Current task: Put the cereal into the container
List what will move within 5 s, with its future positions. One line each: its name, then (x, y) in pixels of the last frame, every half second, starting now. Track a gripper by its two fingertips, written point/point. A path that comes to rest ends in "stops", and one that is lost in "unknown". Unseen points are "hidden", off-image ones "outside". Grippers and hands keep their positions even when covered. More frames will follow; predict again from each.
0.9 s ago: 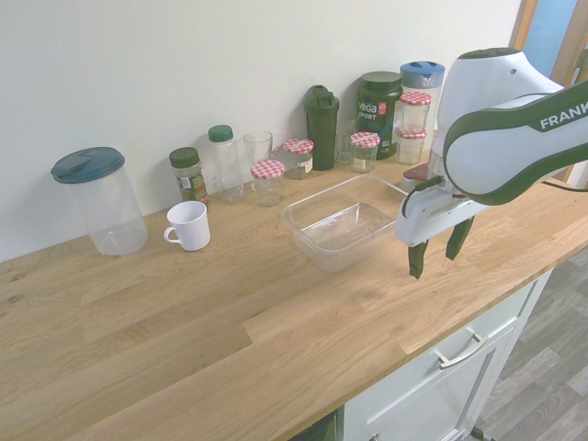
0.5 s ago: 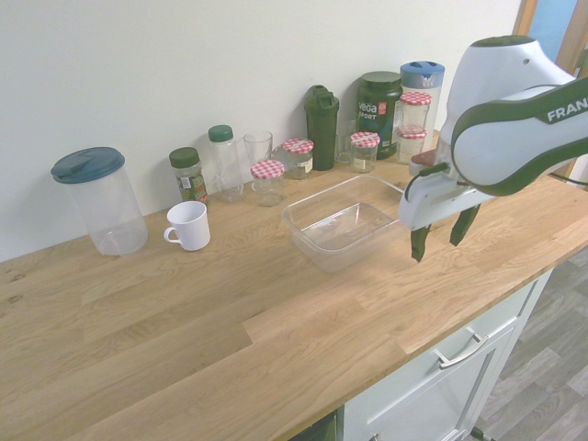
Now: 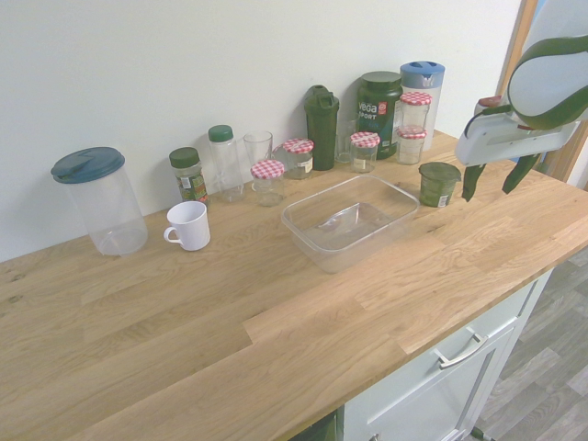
small dark green cereal cup: (438, 185) (438, 185) (438, 185) (438, 185) (439, 184) (437, 169) (408, 143) (361, 183) (361, 198) stops
robot gripper: (467, 200)/(505, 192) (456, 204)/(492, 197) (434, 201)/(471, 198) (422, 199)/(457, 196) (420, 195)/(455, 192) (418, 177)/(453, 174) (387, 154)/(424, 147) (341, 197)/(378, 186) (344, 210)/(378, 199) (344, 211)/(378, 200) (346, 212)/(380, 204)

